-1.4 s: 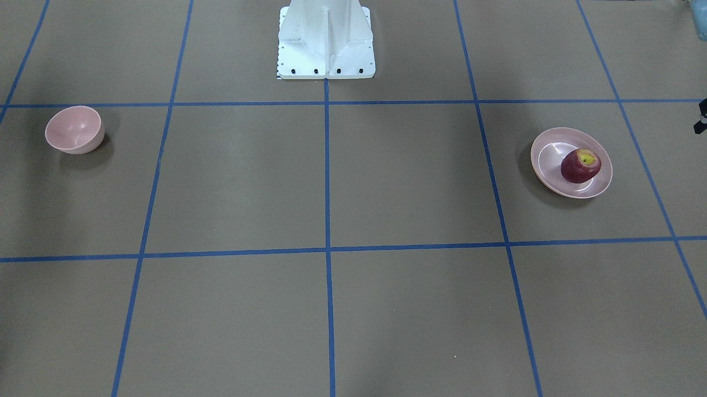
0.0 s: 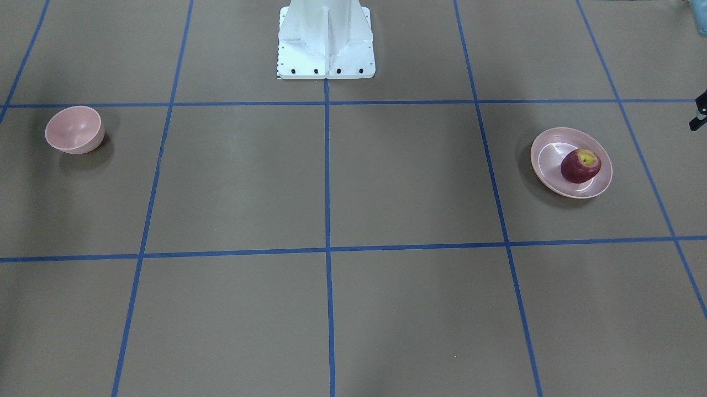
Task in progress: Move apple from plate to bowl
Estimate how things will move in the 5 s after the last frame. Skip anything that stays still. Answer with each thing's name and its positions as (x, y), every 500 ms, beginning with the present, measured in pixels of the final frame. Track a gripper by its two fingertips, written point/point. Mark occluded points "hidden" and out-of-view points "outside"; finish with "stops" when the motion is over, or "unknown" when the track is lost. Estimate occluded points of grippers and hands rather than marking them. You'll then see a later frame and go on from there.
small pink bowl: (75, 130) (75, 130) (75, 130) (75, 130) (75, 130) (79, 131) (117, 152) (176, 185) (238, 213) (307, 229) (332, 236)
robot's right gripper: outside (20, 157)/outside (51, 142)/(11, 153) (60, 136)/(23, 148) (59, 139)/(36, 146) (53, 142)/(51, 142) (59, 140)/(57, 141) (114, 182)/(112, 183) (230, 227)/(228, 227) (295, 237)/(293, 237) (299, 236)/(298, 236)

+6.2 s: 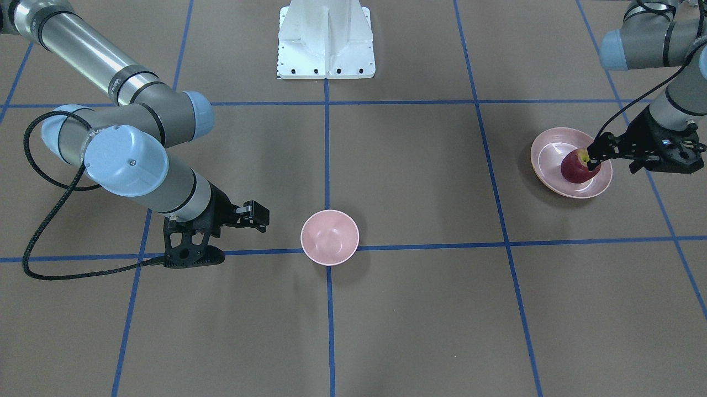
red apple: (581, 165) (581, 165) (581, 165) (581, 165) (568, 167) (547, 171) (506, 181) (424, 205) (346, 227) (335, 232) (330, 236)
robot's left gripper: (630, 170)/(590, 167) (610, 171)/(573, 168) (608, 171)/(571, 169) (600, 170)/(564, 168) (597, 170)/(564, 168) (580, 165)/(550, 162) (515, 180)/(483, 182) (421, 199)/(385, 207) (366, 221)/(330, 229) (355, 228)/(320, 235) (351, 232)/(317, 238)
robot's right gripper: (259, 226)/(218, 231) (251, 223)/(210, 229) (249, 224)/(208, 230) (246, 224)/(205, 229) (244, 224)/(204, 230) (222, 225)/(181, 232) (89, 205)/(44, 215) (2, 174)/outside outside stops

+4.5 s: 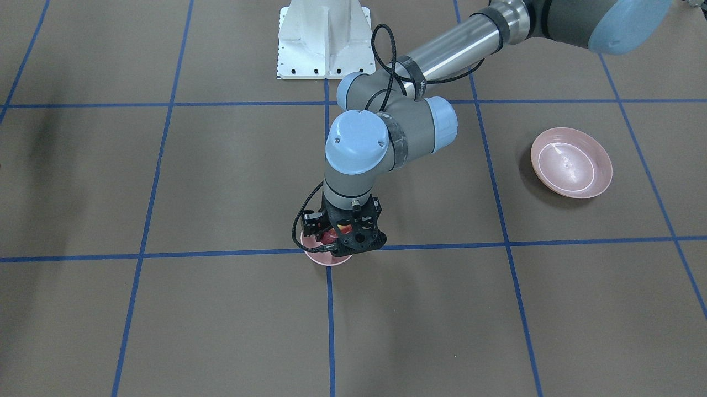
robot's left gripper: (355, 229)/(320, 236) (351, 232)/(316, 237) (349, 226)/(308, 232) (431, 196)/(389, 198) (602, 153)/(555, 147) (706, 153)/(658, 144) outside/(673, 150) outside/(685, 151) outside/(691, 148) stops

